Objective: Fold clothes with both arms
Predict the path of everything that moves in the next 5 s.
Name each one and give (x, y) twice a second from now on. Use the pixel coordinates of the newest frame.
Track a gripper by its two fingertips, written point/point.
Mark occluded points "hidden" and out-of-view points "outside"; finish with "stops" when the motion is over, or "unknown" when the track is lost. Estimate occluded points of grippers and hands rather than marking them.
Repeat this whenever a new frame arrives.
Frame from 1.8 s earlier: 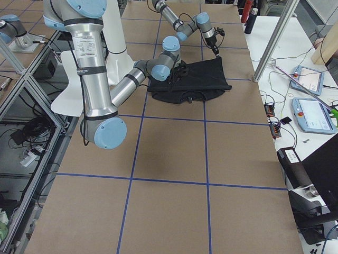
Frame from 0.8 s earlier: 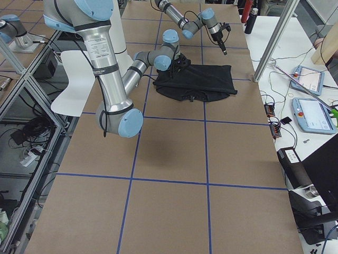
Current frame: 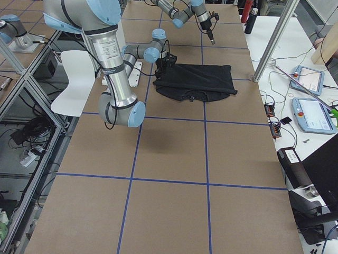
robot's right gripper: (161, 76)/(159, 81) (157, 77)/(158, 82) (157, 80)/(158, 84) (157, 83)/(157, 84) (158, 84)/(158, 85) (151, 90)/(151, 90) (151, 91)/(151, 92) (159, 83)/(154, 89) (161, 84)/(153, 89) (159, 85)/(150, 91) (158, 87)/(149, 92)

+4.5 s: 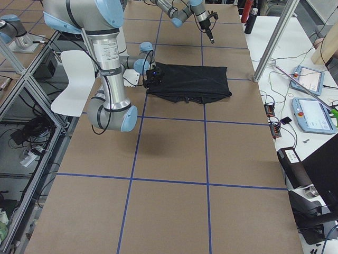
robot's left gripper: (211, 40)/(213, 43) (211, 40)/(213, 43) (211, 40)/(213, 43) (211, 40)/(213, 43) (211, 40)/(213, 43) (211, 39)/(213, 42) (211, 39)/(212, 42) (199, 43)/(202, 44) (171, 54)/(174, 55) (158, 60)/(161, 61) (153, 63)/(156, 64)
robot's right gripper: (159, 86)/(150, 91) (158, 87)/(149, 92) (158, 88)/(150, 93) (157, 89)/(151, 93) (158, 89)/(151, 93) (159, 89)/(154, 92) (158, 89)/(157, 89) stops

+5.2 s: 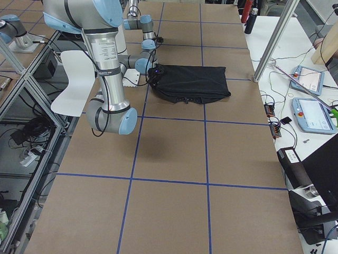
black T-shirt: (190, 83) (190, 83) (190, 83) (189, 82) (188, 81) (187, 80) (194, 79) (200, 79) (202, 81) (203, 83) (203, 84)
robot's left gripper: (152, 64)/(154, 65) (152, 65)/(154, 66) (154, 65)/(154, 65) (153, 61)/(154, 61) (151, 55)/(151, 55) (159, 45)/(159, 45) (188, 43)/(188, 43) (206, 49)/(206, 49) (221, 52)/(223, 52) (223, 45)/(227, 45) (217, 31)/(218, 33)
robot's right gripper: (156, 87)/(156, 87) (156, 87)/(156, 87) (156, 87)/(156, 87) (156, 87)/(156, 87) (154, 83)/(154, 83) (162, 75)/(161, 75) (187, 74)/(187, 74) (205, 81)/(205, 81) (225, 84)/(222, 86) (234, 76)/(226, 85) (233, 101)/(228, 113)

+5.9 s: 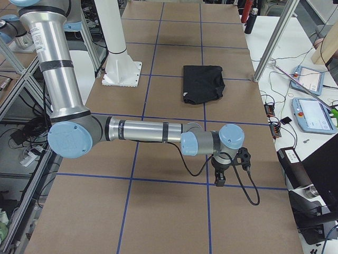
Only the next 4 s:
robot's left gripper: outside/(204, 2) outside outside outside stops
robot's right gripper: (215, 163)/(217, 182) (210, 170)/(213, 189) (209, 167)/(213, 186) (201, 168)/(204, 187) (200, 163)/(204, 182) (199, 157)/(202, 175) stops

